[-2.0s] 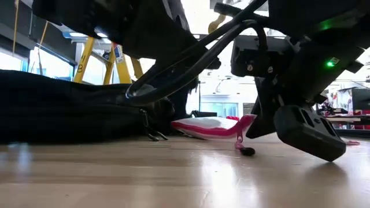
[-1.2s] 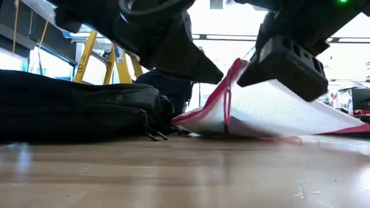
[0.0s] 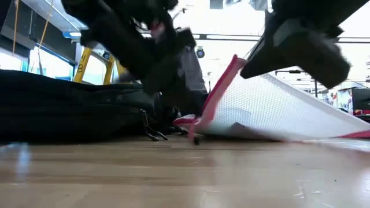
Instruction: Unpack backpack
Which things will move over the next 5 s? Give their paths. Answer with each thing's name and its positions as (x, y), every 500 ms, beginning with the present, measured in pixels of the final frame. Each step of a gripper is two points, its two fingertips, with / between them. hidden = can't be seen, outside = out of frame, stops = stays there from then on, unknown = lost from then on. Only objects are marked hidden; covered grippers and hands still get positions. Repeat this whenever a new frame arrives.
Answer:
white mesh pouch with pink zipper: (263, 107) (270, 113) (277, 119) (283, 124) (281, 128) (280, 130) (282, 133) (282, 134) (268, 123) (260, 117) (260, 118)
teal calculator: hidden hidden hidden (254, 131) (261, 131) (264, 131) (262, 131) (255, 133) (253, 130) (253, 127) (250, 128)
left gripper: (199, 116)/(203, 113) (190, 116)/(194, 112) (180, 117)/(184, 112) (174, 114)/(179, 109) (183, 103)/(191, 95) (188, 109)/(200, 101) (188, 128)/(200, 122) (184, 137)/(191, 134) (196, 114)/(201, 110) (202, 99)/(207, 95) (196, 102)/(201, 98)
right gripper: (241, 76)/(246, 65) (272, 86)/(275, 75) (303, 95)/(304, 84) (328, 103)/(327, 91) outside (314, 57)/(354, 48) (323, 95)/(359, 98) (334, 125)/(354, 140) (312, 114)/(318, 128) (284, 106)/(289, 119) (266, 108)/(274, 124)

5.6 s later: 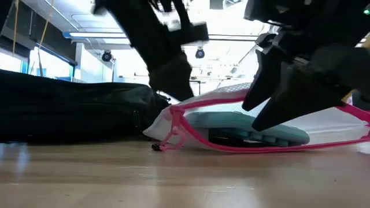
white mesh pouch with pink zipper: (260, 119) (254, 119) (249, 118) (237, 118) (230, 117) (239, 129) (243, 134) stops
teal calculator: (246, 128) (250, 120) (253, 113) (246, 107) (265, 84) (276, 37) (272, 42) (256, 82) (244, 114) hidden hidden
white charger: hidden hidden hidden (225, 139) (220, 138) (230, 140) (234, 140) stops
left gripper: (188, 104)/(194, 101) (181, 112)/(190, 109) (173, 120)/(185, 117) (163, 122)/(171, 120) (158, 122)/(166, 120) (161, 122)/(172, 117) (161, 107)/(172, 101) (161, 83)/(168, 78) (159, 64)/(164, 59) (155, 65)/(160, 60) (150, 66)/(156, 61)
right gripper: (245, 110)/(255, 129) (238, 110)/(243, 131) (232, 110)/(230, 134) (232, 104)/(231, 123) (254, 91)/(250, 107) (264, 36)/(260, 50) (260, 38)/(256, 49) (247, 79)/(242, 87) (237, 110)/(233, 115) (240, 103)/(241, 106) (242, 95)/(250, 97)

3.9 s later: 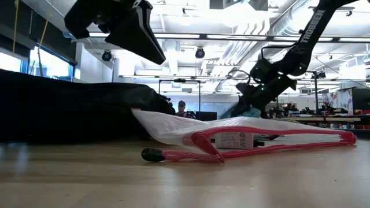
white mesh pouch with pink zipper: (243, 134) (243, 134) (243, 134) (243, 134) (242, 134) (243, 127) (243, 122) (243, 121) (243, 122) stops
white charger: (234, 140) (234, 140) (234, 140) (234, 140) (234, 140) (221, 137) (216, 135) (225, 122) (237, 91) (249, 61) (256, 42)
black pen: (243, 142) (243, 142) (243, 142) (243, 142) (243, 142) (232, 140) (227, 139) (229, 139) (225, 138) (222, 138) (222, 138)
flat printed packet: (251, 137) (251, 137) (251, 137) (251, 137) (251, 137) (244, 136) (239, 135) stops
left gripper: (160, 64)/(165, 59) (156, 65)/(161, 60) (151, 66)/(157, 60) (153, 51)/(158, 47) (158, 92)/(169, 86) (150, 133)/(161, 126) (145, 138)/(154, 132) (147, 139)/(155, 133) (144, 139)/(154, 133) stops
right gripper: (237, 112)/(231, 117) (239, 104)/(240, 108) (241, 97)/(248, 99) (241, 71)/(246, 73) (256, 112)/(269, 118) (248, 125)/(261, 132) (223, 112)/(230, 117) (216, 106)/(222, 110) (228, 81)/(238, 85) (240, 56)/(254, 60) (248, 50)/(263, 53)

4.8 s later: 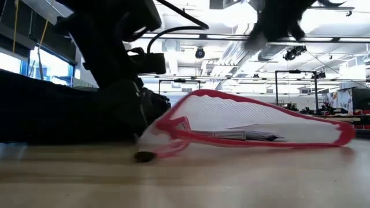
white mesh pouch with pink zipper: (243, 122) (248, 126) (253, 129) (257, 131) (257, 131) (253, 121) (233, 123) (230, 119) (228, 116) (229, 118) (227, 121)
pink charger: (179, 126) (184, 127) (190, 128) (194, 129) (194, 129) hidden hidden hidden hidden (191, 130) (193, 130)
black pen: (220, 138) (225, 139) (231, 141) (236, 142) (237, 142) (251, 142) hidden hidden hidden (240, 136) (239, 136)
flat printed packet: (237, 136) (246, 136) (254, 137) (261, 138) (261, 138) (258, 137) hidden (234, 134) (236, 134) (232, 134) (232, 134)
left gripper: (141, 139)/(151, 133) (145, 138)/(155, 132) (148, 137)/(159, 132) (151, 137)/(161, 131) (149, 135)/(159, 130) (148, 134)/(157, 130) (148, 136)/(155, 132) (144, 129)/(148, 126) (161, 99)/(167, 95) (146, 131)/(161, 125) (145, 131)/(157, 126)
right gripper: (247, 42)/(263, 45) (249, 64)/(264, 65) (251, 86)/(265, 84) (252, 101)/(264, 98) (253, 87)/(259, 90) (234, 102)/(239, 107) (248, 124)/(254, 130) (199, 108)/(214, 111) (203, 108)/(219, 110) (206, 111)/(225, 112) (216, 126)/(230, 126)

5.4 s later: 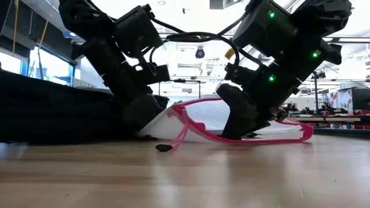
white mesh pouch with pink zipper: (225, 122) (228, 122) (231, 122) (234, 122) (238, 125) (238, 125) (238, 125) (238, 126) (236, 127) (235, 123) (234, 120)
pink charger: (194, 130) (189, 131) (184, 131) (182, 132) (189, 133) (192, 133) (194, 133) (195, 133) (200, 135) (216, 123) (259, 80)
black pen: (238, 136) (271, 127) (304, 117) (331, 110) hidden hidden hidden hidden hidden hidden hidden
flat printed packet: (232, 135) (234, 135) (237, 135) (239, 136) (242, 136) stops
right gripper: (223, 138)/(234, 138) (261, 127)/(269, 127) (298, 116)/(305, 116) (326, 111)/(331, 111) (315, 126)/(322, 127) (303, 119)/(317, 121) (257, 84)/(265, 92) (211, 88)/(217, 100) (202, 127)/(217, 129) (212, 130)/(229, 127) (253, 85)/(269, 82)

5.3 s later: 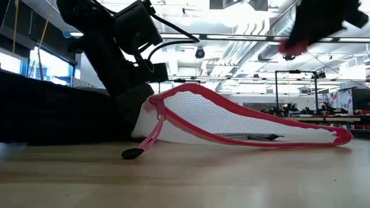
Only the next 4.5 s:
white mesh pouch with pink zipper: (234, 121) (234, 121) (234, 121) (234, 121) (234, 122) (234, 121) (232, 116) (228, 121) (222, 122) (221, 125)
pink charger: (293, 46) (305, 76) (318, 106) (328, 131) stops
flat printed packet: (243, 137) (243, 137) (243, 137) (243, 137) (241, 137) (241, 137) (243, 135) (239, 135) (234, 134) (232, 133)
left gripper: (140, 132)/(150, 128) (140, 132)/(150, 128) (140, 132)/(150, 128) (140, 132)/(150, 128) (140, 132)/(149, 128) (141, 129)/(151, 123) (149, 119)/(165, 106) (140, 128)/(158, 119) (143, 130)/(155, 126) (145, 131)/(155, 127)
right gripper: (286, 49)/(299, 46) (292, 71)/(305, 66) (298, 94)/(311, 86) (284, 105)/(294, 99) (244, 114)/(257, 110) (211, 115)/(227, 113) (216, 105)/(232, 104) (225, 133)/(239, 131) (227, 132)/(247, 125) (244, 136)/(252, 130)

